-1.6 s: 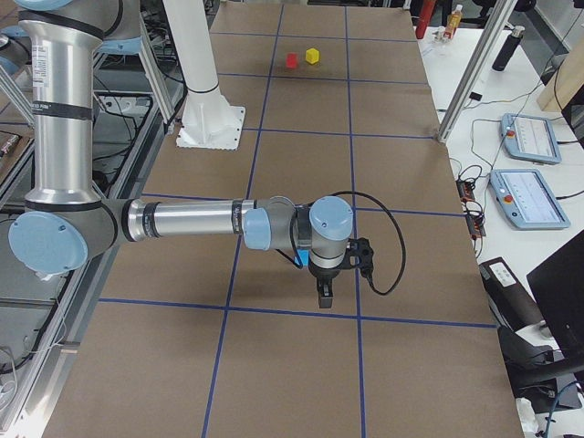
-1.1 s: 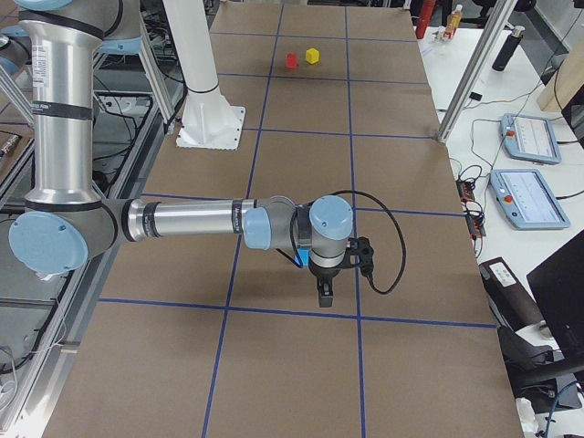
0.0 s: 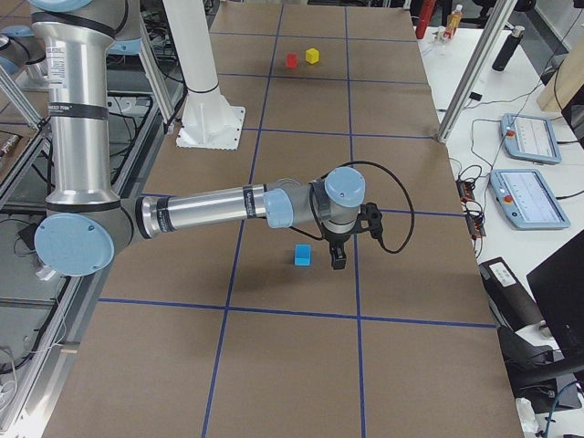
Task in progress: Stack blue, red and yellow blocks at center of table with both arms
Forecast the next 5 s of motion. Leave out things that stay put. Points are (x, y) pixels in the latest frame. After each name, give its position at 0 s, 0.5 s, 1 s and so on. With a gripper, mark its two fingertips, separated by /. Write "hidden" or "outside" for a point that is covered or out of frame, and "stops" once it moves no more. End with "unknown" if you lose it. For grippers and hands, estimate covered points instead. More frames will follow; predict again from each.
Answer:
blue block: (302, 255) (302, 255) (302, 255) (302, 255) (302, 256) (302, 257) (303, 257) (319, 206) (331, 144) (328, 124) (324, 127)
robot's right gripper: (330, 238)/(336, 267) (321, 237)/(326, 264) (314, 241)/(317, 267) (309, 241)/(312, 266) (304, 241)/(307, 265) (302, 249)/(303, 272) (303, 248)/(304, 261) (319, 204)/(320, 217) (330, 137)/(331, 146) (327, 121)/(327, 130) (322, 123)/(322, 131)

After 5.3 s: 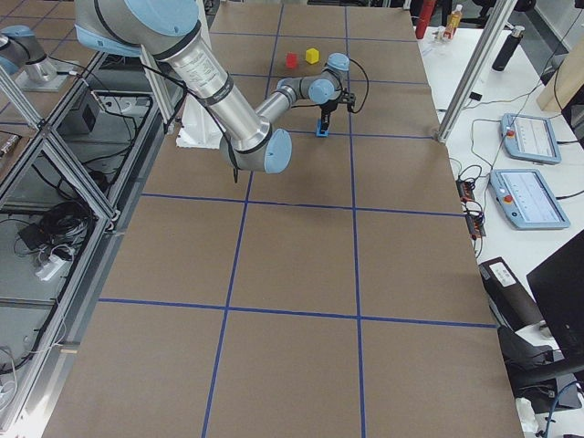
robot's left gripper: outside outside outside outside/(337, 1) (315, 10)/(315, 18) (302, 30)/(302, 38) (295, 45)/(294, 53) (295, 50)/(293, 59) stops
robot's right gripper: (322, 125)/(321, 133) (321, 124)/(321, 133) (325, 111)/(324, 125) (340, 108)/(339, 125) (352, 133)/(355, 151) (354, 147)/(358, 166) (353, 151)/(357, 171) stops

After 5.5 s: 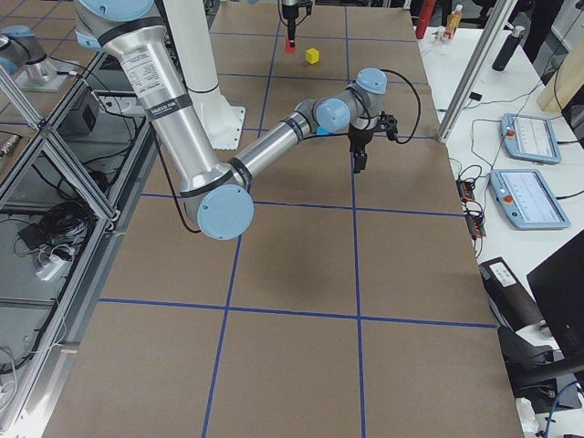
red block: (290, 46) (302, 59) (313, 73) (322, 87) (323, 100) (324, 114) stops
robot's left gripper: (293, 41)/(292, 46) (308, 45)/(308, 50) (320, 63)/(320, 70) (330, 87)/(330, 94) (330, 103)/(330, 111) (328, 112)/(328, 120) stops
robot's right gripper: (352, 153)/(356, 173) (355, 154)/(359, 174) (361, 179)/(368, 201) (354, 217)/(360, 244) (352, 226)/(357, 254) stops

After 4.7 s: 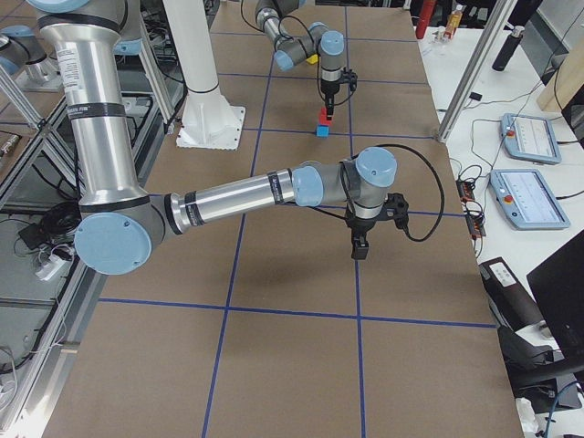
robot's left gripper: (329, 110)/(329, 118) (328, 110)/(329, 118) (327, 110)/(327, 118) (327, 110)/(327, 118) (327, 106)/(327, 119) (328, 81)/(326, 93) (330, 38)/(325, 50) (323, 32)/(315, 42) (322, 40)/(312, 49) stops

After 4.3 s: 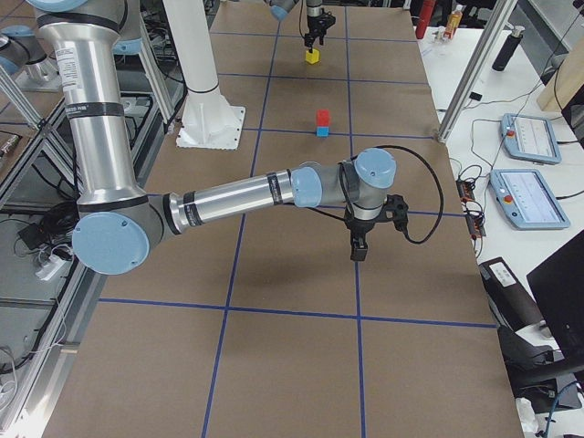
yellow block: (312, 56) (312, 56) (312, 56) (312, 56) (312, 55) (309, 53) (309, 53) (316, 66) (324, 78) (323, 94) (324, 102)
robot's left gripper: (321, 43)/(311, 51) (321, 44)/(311, 51) (320, 45)/(311, 53) (320, 47)/(310, 54) (318, 49)/(308, 56) (313, 52)/(308, 56) (314, 44)/(309, 48) (326, 37)/(323, 43) (325, 69)/(325, 76) (325, 91)/(326, 98) (324, 97)/(325, 104)

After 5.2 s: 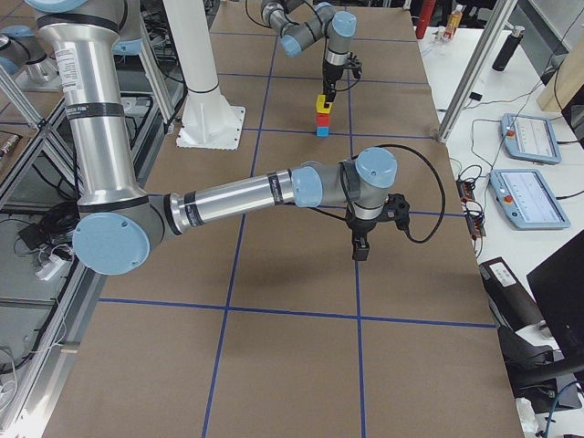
robot's left gripper: (325, 98)/(326, 106) (326, 99)/(328, 106) (327, 99)/(328, 107) (326, 100)/(328, 108) (325, 101)/(326, 108) (325, 101)/(326, 108) (325, 101)/(326, 109) (324, 102)/(325, 109) (324, 97)/(326, 110) (328, 75)/(330, 85) (335, 32)/(333, 43)

